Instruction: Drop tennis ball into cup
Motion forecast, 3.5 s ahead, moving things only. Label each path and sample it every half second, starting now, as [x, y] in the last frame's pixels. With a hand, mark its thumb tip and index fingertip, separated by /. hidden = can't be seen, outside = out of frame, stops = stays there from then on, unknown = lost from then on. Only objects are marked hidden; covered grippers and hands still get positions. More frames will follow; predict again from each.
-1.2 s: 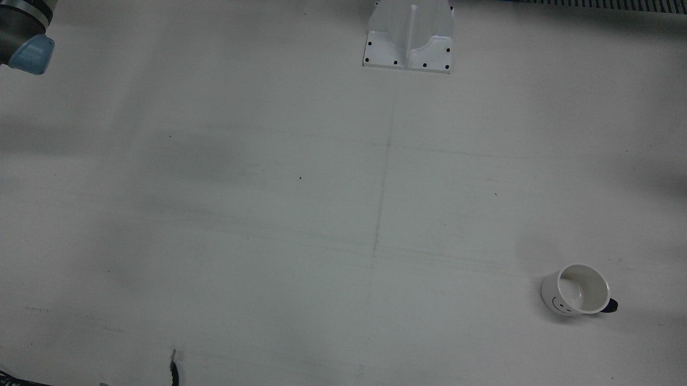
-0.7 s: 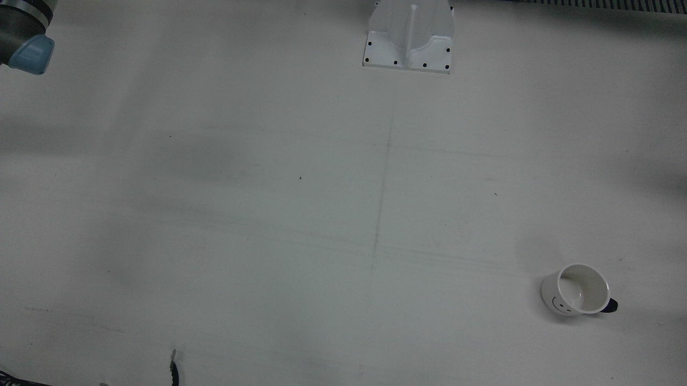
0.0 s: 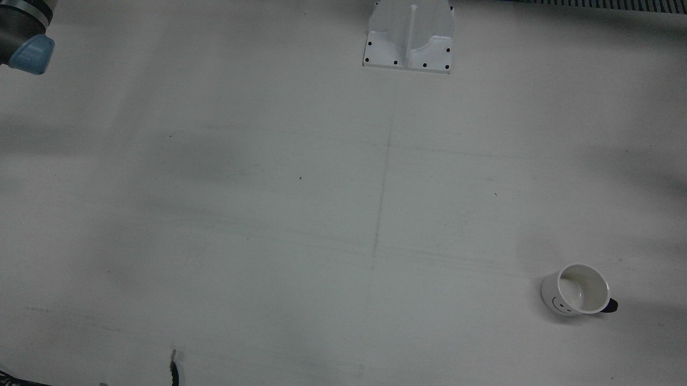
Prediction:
yellow-green tennis ball: hidden [667, 263] [647, 268] [612, 277] [590, 284] [583, 287] [576, 290] [576, 287]
white five-fingered robot hand: outside [619, 246]/[634, 265] [602, 249]/[615, 269] [571, 255]/[582, 277] [559, 254]/[565, 283] [570, 244]/[571, 289] [584, 234]/[581, 296] [648, 249]/[653, 336]

